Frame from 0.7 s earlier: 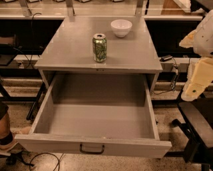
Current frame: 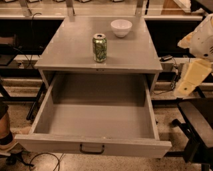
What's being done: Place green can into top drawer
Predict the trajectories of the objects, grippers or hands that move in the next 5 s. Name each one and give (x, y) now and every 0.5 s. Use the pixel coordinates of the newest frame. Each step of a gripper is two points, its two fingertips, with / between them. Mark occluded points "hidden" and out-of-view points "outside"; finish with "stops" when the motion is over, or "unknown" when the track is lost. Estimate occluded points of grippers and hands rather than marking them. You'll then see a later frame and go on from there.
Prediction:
green soda can: (100, 48) (100, 48) (100, 48) (100, 48) (100, 48) (100, 48) (100, 48) (100, 48) (100, 48) (100, 47) (104, 46)
white robot gripper with yellow fingers: (177, 95)/(178, 44) (157, 89)/(170, 52) (150, 84)/(167, 52) (145, 80)/(164, 49) (129, 69)/(149, 41) (110, 63)/(130, 35) (101, 58)/(119, 34) (96, 55)/(112, 35) (91, 51)/(105, 36) (93, 47)/(98, 40) (97, 47)/(101, 39)

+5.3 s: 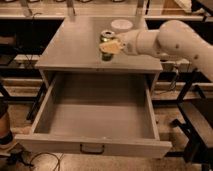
green soda can: (108, 45) (110, 52) (112, 59) (114, 70) (115, 90) (114, 97) (113, 103) (110, 108) (108, 113) (107, 113) (107, 114)
white robot gripper with yellow fingers: (101, 47)/(105, 39) (104, 54)/(108, 45) (107, 61)/(110, 51) (109, 73)/(112, 62) (109, 95)/(111, 83) (109, 103)/(110, 92) (108, 108)/(109, 97) (106, 114)/(107, 103) (103, 119)/(104, 108) (103, 119)/(104, 108) (102, 122)/(104, 108)

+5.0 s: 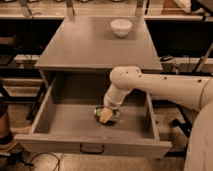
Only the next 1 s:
white robot gripper with yellow fingers: (102, 122)/(104, 108) (103, 125)/(106, 104) (107, 127)/(111, 101)

